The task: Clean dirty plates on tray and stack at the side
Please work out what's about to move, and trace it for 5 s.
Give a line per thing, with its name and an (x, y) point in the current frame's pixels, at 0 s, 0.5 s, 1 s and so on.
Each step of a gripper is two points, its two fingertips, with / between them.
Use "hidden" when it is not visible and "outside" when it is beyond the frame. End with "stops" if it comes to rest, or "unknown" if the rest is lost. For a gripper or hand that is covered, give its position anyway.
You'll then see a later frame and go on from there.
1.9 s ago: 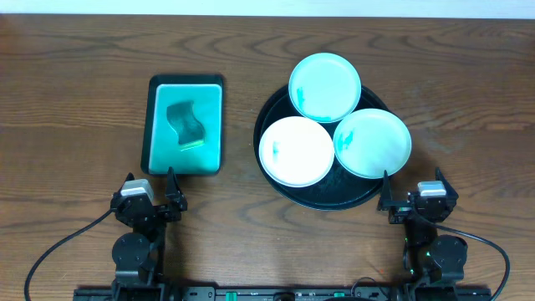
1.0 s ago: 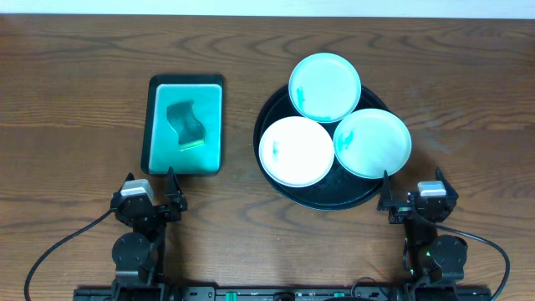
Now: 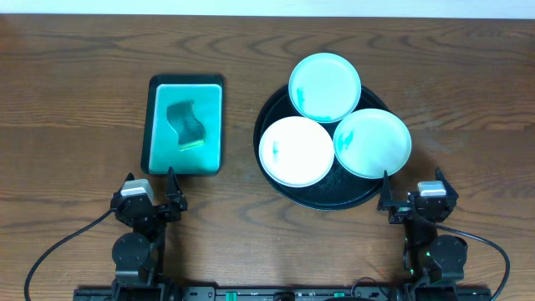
green and yellow sponge: (186, 125) (186, 125) (186, 125) (186, 125) (186, 125) (186, 125) (186, 125) (186, 125) (184, 125) (171, 98) (176, 106)
robot's left gripper: (133, 175)/(170, 169) (169, 160)/(201, 170) (138, 131)/(177, 134) (167, 108)/(201, 103) (166, 113)/(197, 103) (167, 127)/(195, 115) (170, 128)/(196, 116) (174, 129)/(192, 121) (179, 127)/(182, 126) (159, 91)/(163, 89) (173, 122)/(176, 120)

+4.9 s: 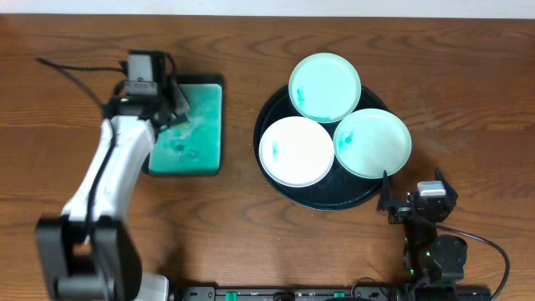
green and yellow sponge: (176, 103) (180, 116) (184, 130) (178, 111) (179, 113) (225, 120) (291, 148) (301, 151) stops
robot's left gripper: (168, 106)/(171, 105) (166, 103)/(169, 101) (180, 136)/(183, 134) (166, 99)/(169, 98) (174, 126)/(177, 125) (214, 110)/(217, 109) (307, 149)/(310, 148) (290, 146)/(312, 143) (246, 119)/(279, 113) (193, 146)/(230, 141) (192, 146)/(230, 141)
robot's right gripper: (385, 172)/(433, 170) (385, 173)/(433, 170) (385, 173)/(433, 170) (385, 173)/(433, 170) (385, 173)/(433, 170) (385, 173)/(433, 170) (385, 173)/(433, 170) (385, 173)/(433, 170) (385, 173)/(433, 170) (361, 181)/(406, 158) (441, 235)/(506, 195)

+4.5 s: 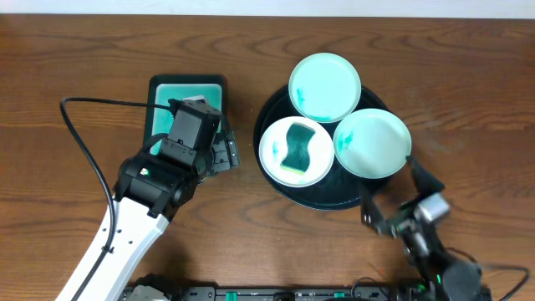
robot's left gripper: (193, 146)/(230, 141) (192, 146)/(230, 141) (192, 146)/(230, 141) (193, 146)/(230, 141) (193, 146)/(230, 141) (193, 146)/(230, 141) (193, 146)/(230, 141) (195, 145)/(237, 139) (237, 139)/(270, 137) (254, 142)/(280, 142) (275, 138)/(301, 139)
robot's right gripper: (361, 181)/(406, 158) (441, 235)/(506, 195) (378, 133)/(423, 117) (325, 154)/(360, 154) (318, 163)/(340, 164) (314, 166)/(336, 168) (315, 154)/(337, 153) (323, 147)/(331, 147) (326, 145)/(335, 145) (328, 147)/(330, 147) (329, 147)/(329, 147)

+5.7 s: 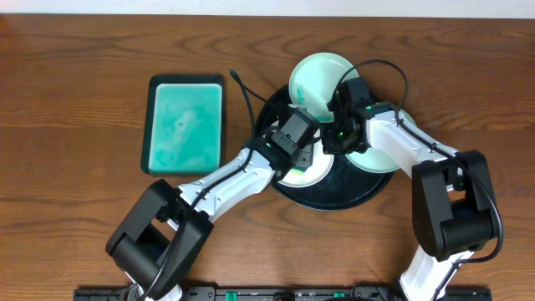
green and yellow sponge: (299, 149) (299, 149) (300, 149) (299, 151) (288, 142) (286, 141) (285, 142) (277, 135) (280, 131) (279, 140) (263, 123)
robot's left gripper: (284, 142)/(306, 145) (285, 141)/(303, 142) (286, 144)/(302, 145) (292, 149)/(296, 150) (267, 144)/(271, 144) (284, 136)/(287, 136) (278, 142)/(281, 142) (259, 132)/(263, 132) (276, 131)/(279, 130) (264, 139)/(268, 139) (249, 107)/(252, 107)

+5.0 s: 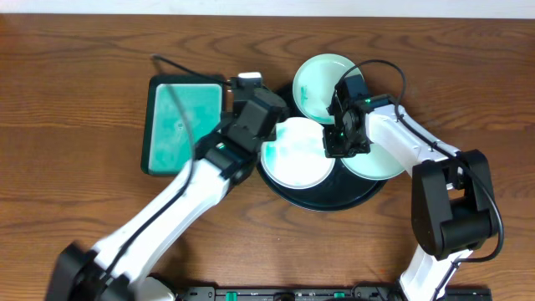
green and yellow sponge: (263, 123) hidden hidden hidden hidden hidden hidden hidden hidden (178, 128) (180, 129)
white plate: (298, 153) (312, 132) (324, 107) (329, 108) (331, 108) (329, 112) (317, 119) (352, 115) (417, 104) (466, 95) (459, 106)
robot's left gripper: (249, 107)/(252, 107) (182, 124)/(186, 124) (150, 129)/(154, 128) (150, 130)/(154, 129) (150, 130)/(154, 129) (150, 130)/(154, 129) (150, 130)/(154, 128) (150, 130)/(154, 129) (153, 131)/(157, 129) (158, 128)/(161, 127) (162, 128)/(165, 127)
robot's right gripper: (333, 153)/(333, 153) (346, 121)/(346, 121) (340, 96)/(340, 96) (337, 87)/(337, 87) (338, 87)/(338, 87) (335, 91)/(335, 91) (337, 96)/(337, 96) (341, 103)/(341, 103) (457, 94)/(457, 94) (494, 119)/(494, 119) (481, 118)/(494, 134)

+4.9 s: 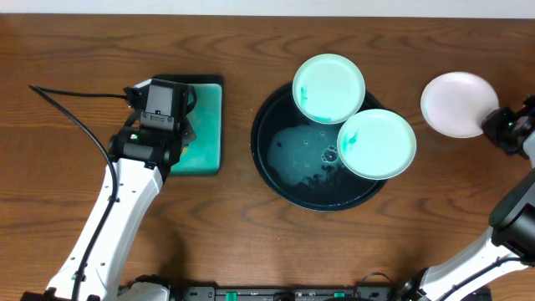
green and yellow sponge: (180, 129) (181, 130) (182, 130) (182, 130) (182, 130) (188, 127) (194, 124) (232, 127) (238, 130) (264, 129) (290, 127)
mint green plate: (329, 89) (329, 89) (329, 89) (329, 89) (325, 90) (314, 106) (303, 122) (291, 140) (291, 140) (295, 137) (300, 134)
robot's left gripper: (161, 128)/(165, 127) (162, 128)/(166, 127) (164, 129)/(168, 127) (164, 129)/(168, 127) (164, 129)/(168, 127) (164, 129)/(168, 127) (185, 121)/(188, 120) (226, 125)/(229, 124) (235, 128)/(238, 128) (266, 119)/(269, 118) (292, 120)/(295, 119)
robot's right gripper: (484, 122)/(491, 130) (471, 78)/(493, 95) (371, 65)/(400, 62) (356, 82)/(375, 79) (356, 89)/(362, 88) (354, 89)/(354, 89) (334, 110)/(334, 110) (321, 129)/(323, 128) (322, 129)/(322, 129) (334, 127)/(334, 127) (334, 126)/(334, 126)

